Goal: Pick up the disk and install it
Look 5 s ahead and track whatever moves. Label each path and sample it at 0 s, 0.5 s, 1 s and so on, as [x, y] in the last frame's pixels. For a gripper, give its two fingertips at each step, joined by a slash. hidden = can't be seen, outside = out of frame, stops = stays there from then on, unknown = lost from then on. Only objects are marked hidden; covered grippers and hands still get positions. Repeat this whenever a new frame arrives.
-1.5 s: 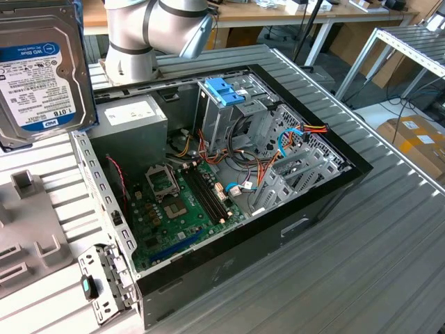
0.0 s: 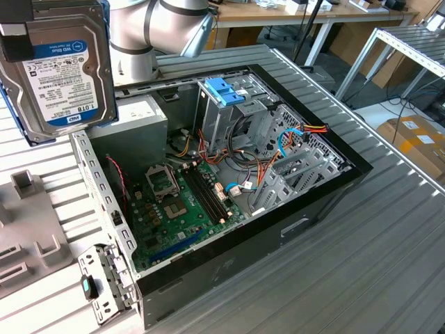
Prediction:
hard disk in blue caddy: [56, 71] [61, 70] [66, 70] [71, 70] [76, 69] [86, 68] [98, 67] [110, 66] [119, 65] [124, 65] [129, 64]
gripper: [11, 47]/[18, 63] [19, 46]/[27, 62] [27, 46]/[35, 61] [35, 45]/[44, 60] [44, 44]/[53, 59] [51, 43]/[60, 58] [64, 42]/[74, 56] [85, 40]/[95, 54] [90, 40]/[101, 53] [97, 39]/[107, 52] [102, 39]/[112, 52]

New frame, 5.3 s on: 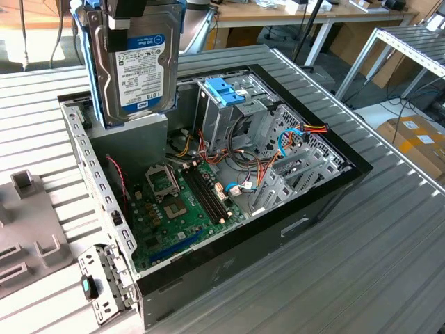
hard disk in blue caddy: [132, 64] [138, 63] [143, 63] [148, 62] [154, 62] [161, 61] [166, 60] [172, 60] [176, 59] [179, 59] [183, 59]
gripper: [105, 38]/[116, 51] [112, 38]/[122, 51] [117, 38]/[128, 50] [122, 37]/[133, 50] [127, 37]/[138, 49] [134, 36]/[145, 48] [139, 36]/[151, 48] [145, 35]/[156, 47] [151, 35]/[162, 47] [155, 35]/[166, 46] [159, 34]/[170, 46]

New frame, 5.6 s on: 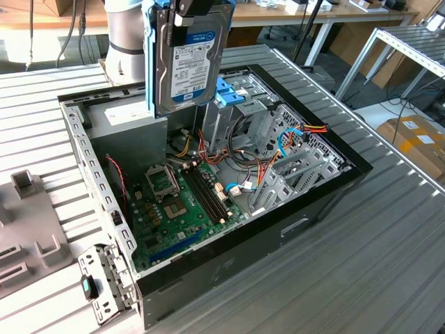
hard disk in blue caddy: [188, 58] [191, 58] [195, 58] [199, 57] [204, 56] [207, 56] [210, 55] [213, 55] [217, 55] [220, 54] [224, 54]
gripper: [163, 34]/[175, 45] [167, 34]/[179, 45] [171, 33]/[183, 45] [176, 33]/[187, 44] [179, 33]/[191, 44] [185, 32]/[197, 43] [188, 32]/[200, 43] [191, 32]/[203, 43] [196, 31]/[208, 42] [200, 31]/[212, 42] [205, 31]/[217, 41]

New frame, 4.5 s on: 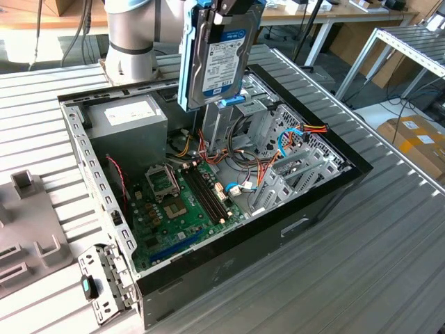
hard disk in blue caddy: [220, 54] [224, 54] [228, 54] [232, 53] [235, 53] [238, 52] [242, 52] [245, 51] [248, 51] [251, 50] [256, 50]
gripper: [200, 31]/[212, 42] [205, 31]/[217, 41] [208, 30]/[221, 41] [213, 30]/[225, 40] [217, 30]/[229, 40] [221, 29]/[233, 40] [225, 29]/[238, 39] [229, 29]/[241, 39] [232, 28]/[245, 38] [237, 28]/[249, 38] [240, 28]/[253, 37]

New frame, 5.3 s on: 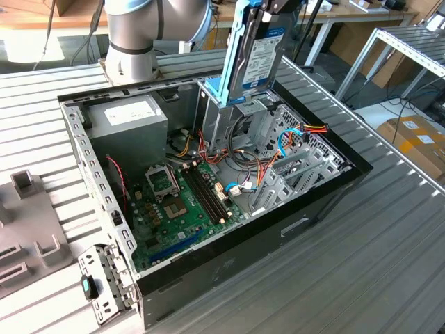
hard disk in blue caddy: [258, 49] [262, 49] [265, 48] [269, 48] [274, 47] [277, 47] [280, 47] [284, 46] [288, 46] [291, 45] [294, 45]
gripper: [244, 28]/[256, 37] [249, 27]/[261, 37] [253, 27]/[265, 36] [256, 27]/[268, 36] [261, 26]/[274, 35] [266, 26]/[278, 35] [269, 26]/[282, 35] [274, 25]/[286, 34] [278, 25]/[290, 34] [281, 25]/[294, 33] [285, 24]/[297, 33]

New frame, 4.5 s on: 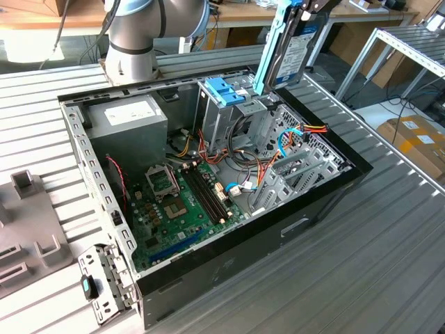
hard disk in blue caddy: [291, 45] [294, 45] [297, 45] [298, 45] [298, 45] [299, 46] stops
gripper: [281, 25]/[294, 33] [285, 24]/[297, 33] [289, 24]/[301, 33] [290, 24]/[302, 32] [290, 24]/[302, 33] [291, 25]/[303, 33] stops

